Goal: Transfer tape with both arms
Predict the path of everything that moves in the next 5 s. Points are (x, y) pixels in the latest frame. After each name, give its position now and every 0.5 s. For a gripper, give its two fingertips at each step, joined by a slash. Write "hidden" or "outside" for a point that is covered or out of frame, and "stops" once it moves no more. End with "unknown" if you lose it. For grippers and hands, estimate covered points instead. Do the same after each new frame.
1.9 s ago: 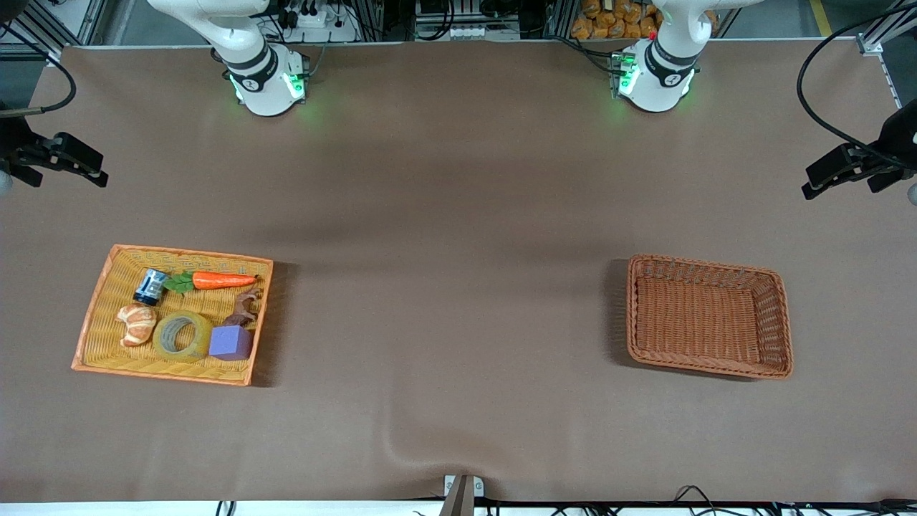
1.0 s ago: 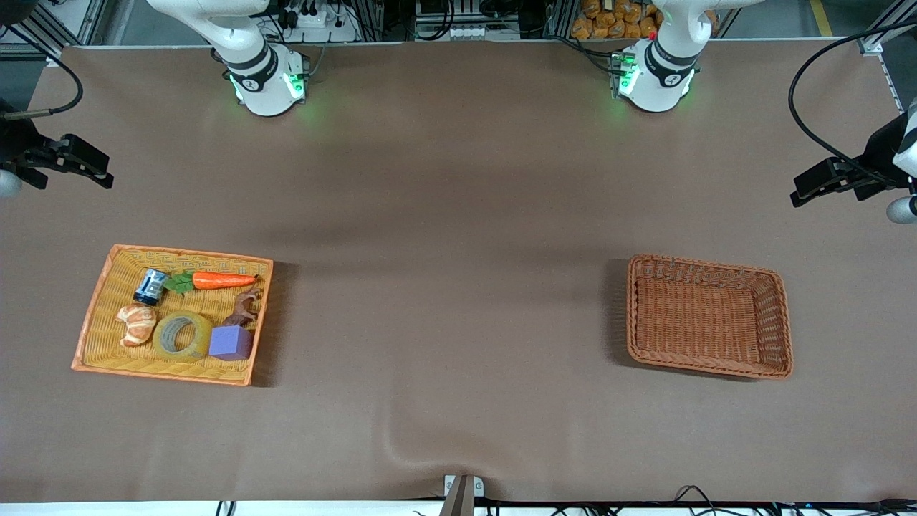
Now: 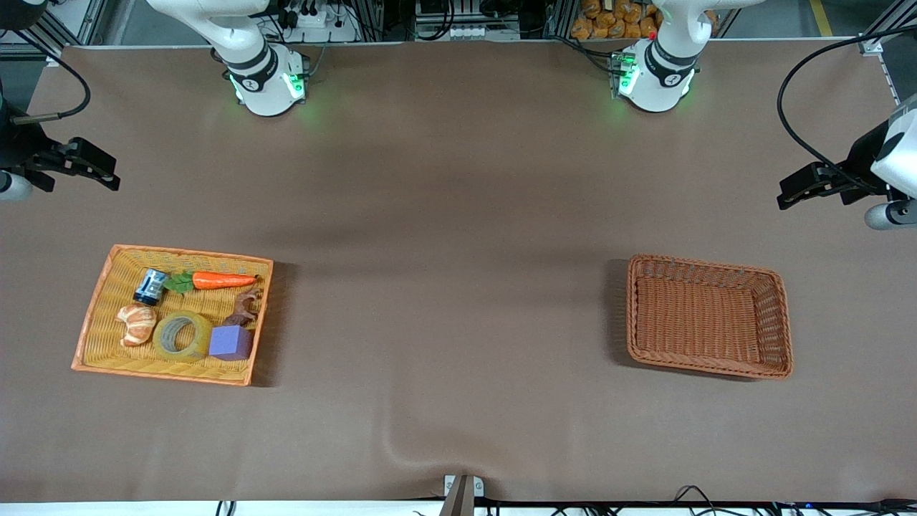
yellow tape roll: (182, 335) (182, 335) (182, 335) (182, 335) (182, 335) (182, 335) (182, 335) (182, 335) (186, 333) (184, 333) (231, 323)
robot's right gripper: (55, 187)/(115, 185) (101, 231)/(154, 230) (104, 253)/(153, 254) (87, 308)/(130, 313) (137, 328)/(173, 332) (139, 327)/(177, 325) (144, 331)/(182, 328) (149, 333)/(185, 331) (164, 333)/(174, 333) (161, 335)/(170, 335) (143, 310)/(153, 309)

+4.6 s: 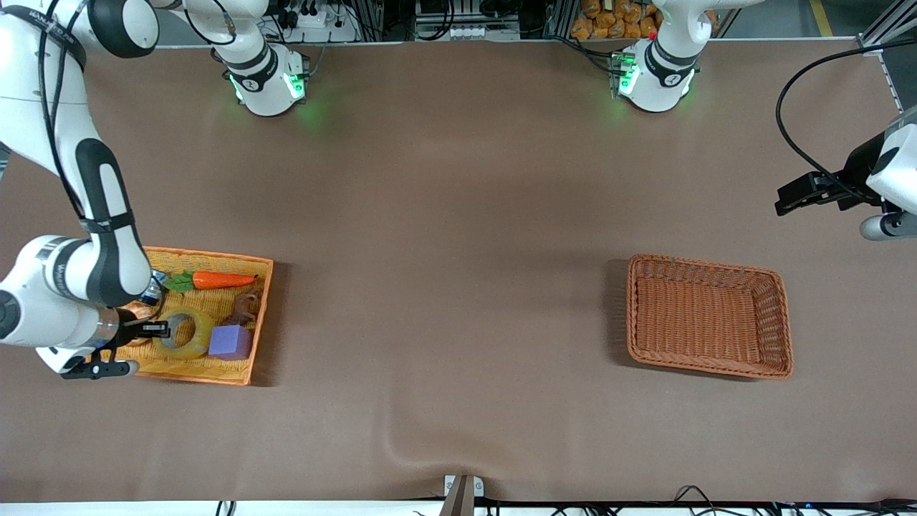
yellow tape roll: (183, 333) (245, 320) (307, 307) (379, 294) (439, 283) (441, 282) (441, 282) (441, 282) (441, 282) (441, 283) (445, 291)
robot's left gripper: (780, 211)/(837, 205) (778, 211)/(835, 206) (777, 212)/(834, 207) (778, 212)/(835, 207) (777, 212)/(833, 207) (736, 223)/(792, 220) (581, 258)/(629, 252) (474, 269)/(515, 256) (440, 285)/(478, 278) (443, 285)/(477, 280) (455, 287)/(467, 286)
robot's right gripper: (157, 334)/(166, 333) (145, 309)/(155, 308) (245, 303)/(255, 303) (360, 291)/(370, 293) (422, 273)/(431, 275) (389, 285)/(420, 296) (266, 310)/(308, 321) (166, 303)/(210, 311) (119, 252)/(165, 252) (73, 227)/(124, 224) (43, 210)/(98, 211)

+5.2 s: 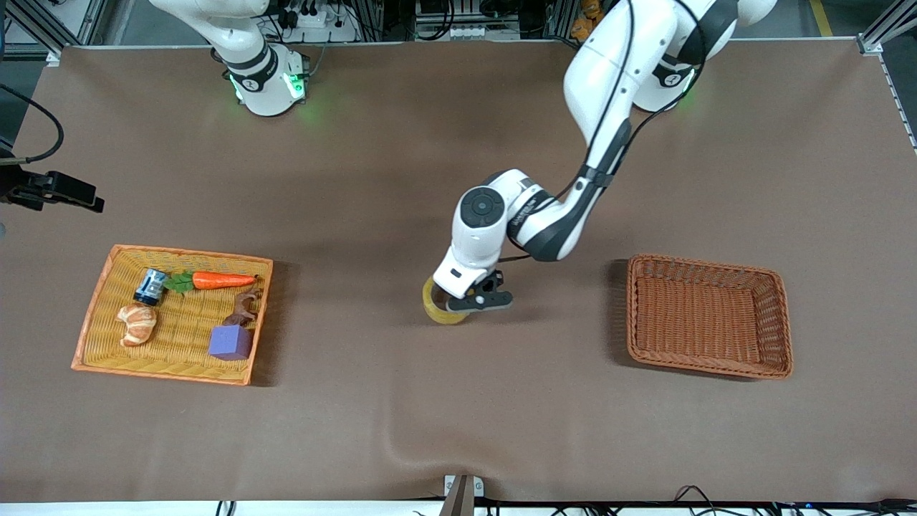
yellow tape roll: (449, 298) (551, 303) (654, 309) (703, 309) stops
robot's left gripper: (464, 298)/(473, 297) (567, 323)/(578, 321) (695, 315)/(705, 315) (711, 314)/(728, 314) (731, 334)/(776, 332) (778, 293)/(831, 289) (826, 222)/(888, 217) (821, 201)/(884, 197) (825, 184)/(888, 181) (812, 178)/(876, 177) (789, 176)/(853, 178)
robot's right gripper: (45, 205)/(100, 206) (36, 200)/(92, 205) (28, 183)/(86, 186) (29, 181)/(89, 180) (30, 172)/(90, 173) (39, 168)/(97, 169) (43, 172)/(100, 172) (38, 183)/(94, 184) (37, 185)/(93, 187) (36, 187)/(92, 188) (34, 194)/(91, 195)

